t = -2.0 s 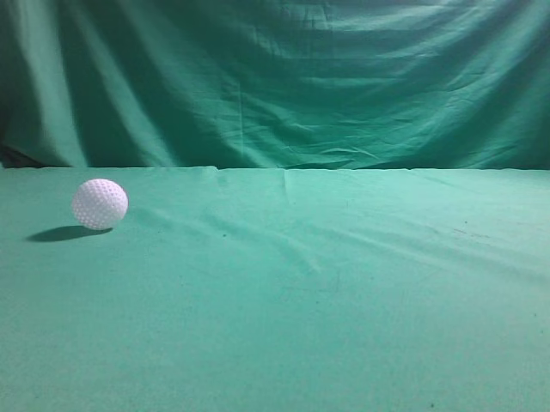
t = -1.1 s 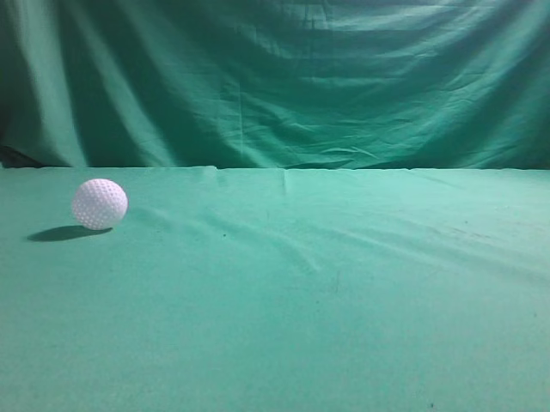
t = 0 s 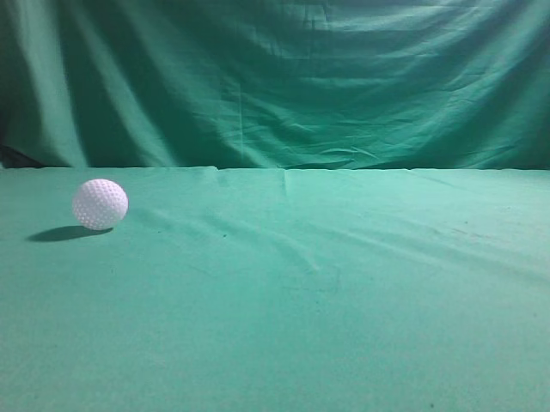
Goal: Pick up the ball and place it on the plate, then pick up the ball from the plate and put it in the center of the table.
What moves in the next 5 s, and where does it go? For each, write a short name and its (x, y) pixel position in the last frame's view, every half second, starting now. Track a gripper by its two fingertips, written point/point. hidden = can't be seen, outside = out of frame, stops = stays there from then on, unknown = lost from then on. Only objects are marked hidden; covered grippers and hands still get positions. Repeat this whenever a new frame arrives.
white dimpled ball: (100, 204) (100, 204) (100, 204) (99, 204) (99, 204) (98, 204) (80, 190) hidden hidden hidden hidden
left gripper: outside outside outside outside outside (134, 225)/(81, 209) (112, 209)/(62, 192) outside outside outside outside

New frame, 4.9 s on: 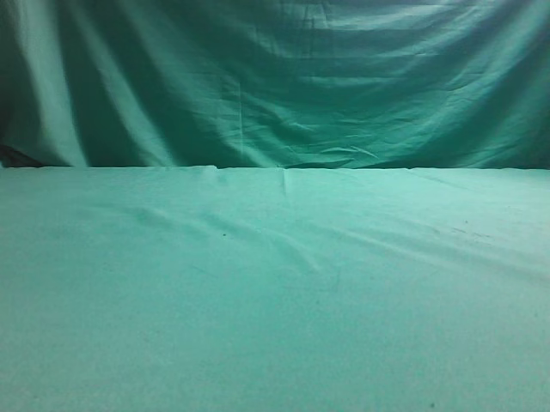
white dimpled ball: hidden hidden (87, 221) (263, 239) (419, 245) (491, 242) (488, 241) (478, 237) (470, 238) stops

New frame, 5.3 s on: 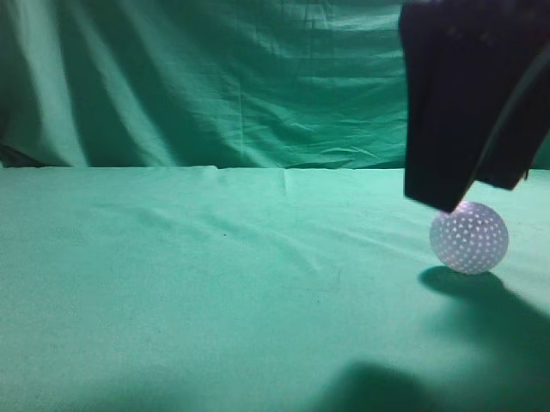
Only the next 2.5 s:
white dimpled ball: (468, 238) (465, 237) (454, 233) (343, 82) (252, 99) (174, 168)
right gripper: (430, 203)/(497, 184) (422, 245)/(490, 218) (421, 238)/(475, 217) (315, 77)/(365, 71) (226, 94)/(272, 89) (149, 169)/(191, 160)

